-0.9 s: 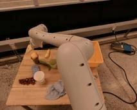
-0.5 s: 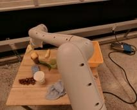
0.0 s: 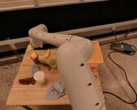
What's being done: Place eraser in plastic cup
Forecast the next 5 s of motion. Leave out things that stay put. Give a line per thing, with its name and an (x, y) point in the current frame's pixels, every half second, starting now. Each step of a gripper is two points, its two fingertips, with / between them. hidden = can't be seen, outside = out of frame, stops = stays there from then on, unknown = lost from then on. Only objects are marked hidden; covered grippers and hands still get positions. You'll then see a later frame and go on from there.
robot's right gripper: (27, 53)/(39, 47) (27, 53)/(39, 47) (27, 53)/(39, 47) (24, 56)/(36, 48) (22, 64)/(34, 55) (26, 68)/(38, 60) (26, 71)/(38, 64) (28, 71)/(40, 65) (27, 72)/(40, 66) (31, 72)/(37, 69) (35, 69)/(36, 69)

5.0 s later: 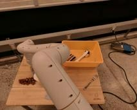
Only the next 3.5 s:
blue-gray eraser: (36, 70) (38, 68) (43, 65) (49, 62) (52, 60) (54, 60) stops
robot's right gripper: (35, 69)/(36, 69) (37, 66)/(37, 66) (42, 64)/(42, 64) (48, 60)/(49, 59) (50, 59)/(54, 57) (47, 60)/(58, 55) (46, 60)/(58, 55) (45, 56)/(57, 50)

